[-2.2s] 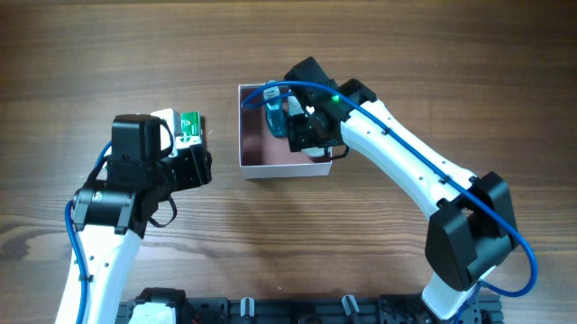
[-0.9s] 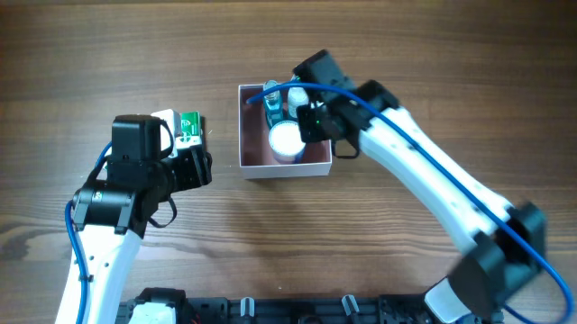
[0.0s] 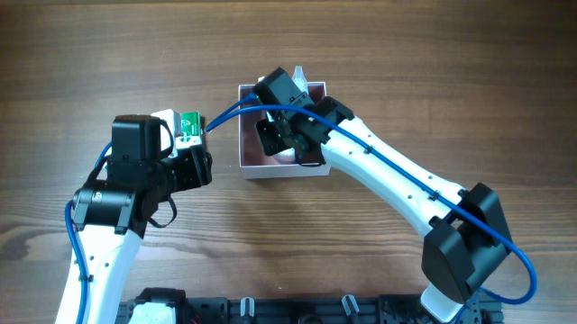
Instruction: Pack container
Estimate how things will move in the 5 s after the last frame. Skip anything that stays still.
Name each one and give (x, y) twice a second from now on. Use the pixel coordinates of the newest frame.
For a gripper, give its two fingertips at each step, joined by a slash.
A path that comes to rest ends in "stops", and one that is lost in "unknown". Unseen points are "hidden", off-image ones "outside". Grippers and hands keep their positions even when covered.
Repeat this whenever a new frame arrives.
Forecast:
white round jar: (287, 142) (289, 142) (292, 142) hidden hidden hidden (302, 141) stops
robot's left gripper: (179, 164)/(209, 159) (179, 164)/(209, 159) (179, 164)/(209, 159) (179, 165)/(209, 160) (179, 165)/(209, 160) (179, 165)/(210, 160) (172, 169)/(217, 161) (147, 99)/(198, 89) (169, 138)/(207, 124) (171, 140)/(207, 128) (175, 138)/(197, 132)
robot's right gripper: (271, 133)/(271, 133) (269, 137)/(269, 137) (263, 142)/(263, 142) (274, 141)/(275, 141) (277, 142)/(279, 142) (273, 137)/(277, 135) (371, 105)/(425, 113) (410, 110)/(461, 123) (405, 116)/(456, 126) stops

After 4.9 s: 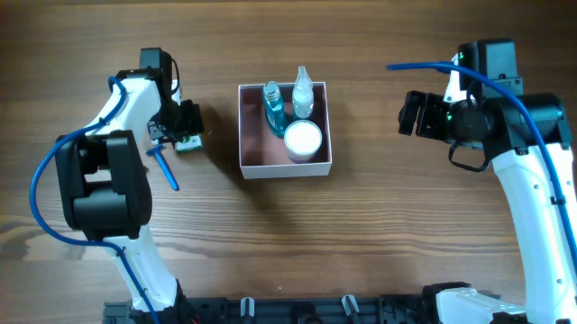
green and white soap box: (188, 132) (185, 135) (210, 117) (232, 125) (252, 140) (258, 147) stops
robot's left gripper: (174, 138)/(200, 132) (179, 136)/(194, 133) (196, 120)/(215, 117) (250, 122)/(269, 121) (247, 131)/(275, 129) (229, 130)/(261, 126) (65, 163)/(96, 120) (105, 197)/(127, 161) (113, 176)/(137, 145) (114, 176)/(140, 146) (114, 181)/(132, 157)

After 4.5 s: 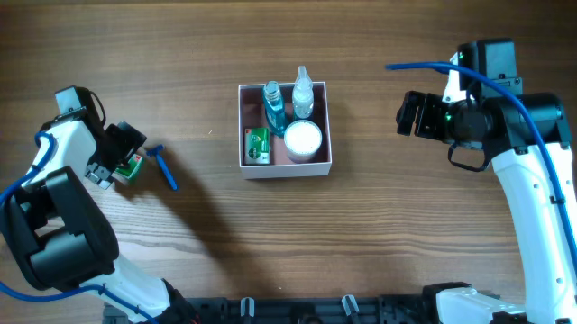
green and white soap box: (122, 164) (120, 166) (118, 169) (156, 131) (198, 122) (236, 138) (259, 148) stops
robot's left gripper: (114, 176)/(140, 146) (114, 181)/(132, 157) (115, 177)/(125, 162) (128, 148)/(144, 135) (223, 119)/(244, 119) (246, 130)/(269, 132) (237, 138)/(270, 140) (126, 140)/(163, 115) (141, 161)/(173, 138) (154, 169)/(184, 147) (156, 173)/(185, 152)

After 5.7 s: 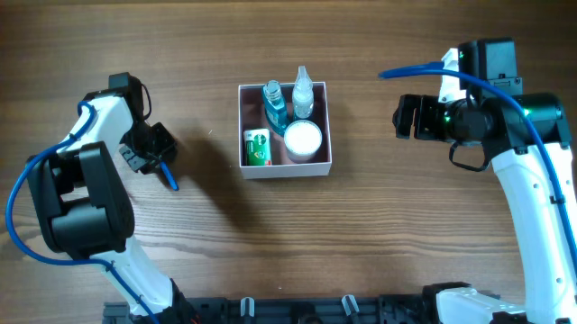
blue disposable razor: (164, 167) (165, 167) (176, 163) (237, 120) (255, 140) (266, 125) stops
robot's left gripper: (160, 170)/(173, 161) (164, 167)/(169, 164) (169, 164)/(170, 164) (241, 119)/(242, 119) (257, 129)/(264, 129) (234, 132)/(264, 130) (154, 108)/(195, 90) (142, 113)/(183, 93) (129, 139)/(175, 122) (133, 196)/(179, 182) (133, 196)/(178, 181)
robot's right gripper: (397, 118)/(447, 123) (397, 118)/(447, 123) (397, 118)/(447, 123) (397, 118)/(447, 122) (397, 118)/(447, 122) (397, 118)/(447, 122) (393, 58)/(444, 56) (392, 59)/(443, 54) (426, 113)/(485, 111) (427, 189)/(478, 192) (428, 189)/(477, 193)

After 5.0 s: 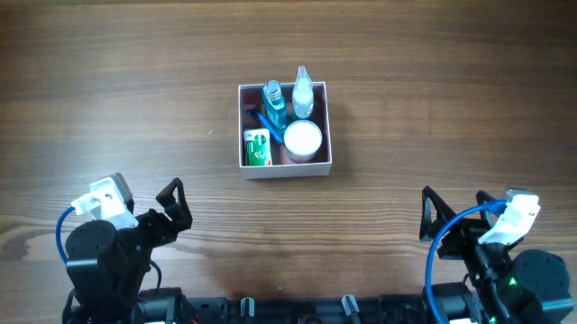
robot's left gripper: (133, 196)/(178, 182) (134, 200)/(180, 185) (135, 201)/(180, 185) (135, 201)/(180, 185) (135, 201)/(180, 185) (136, 209)/(181, 194) (146, 176)/(191, 173) (159, 170)/(207, 176) stops
robot's right gripper: (428, 189)/(477, 193) (428, 189)/(479, 188) (416, 163)/(475, 152) (402, 171)/(453, 161) stops

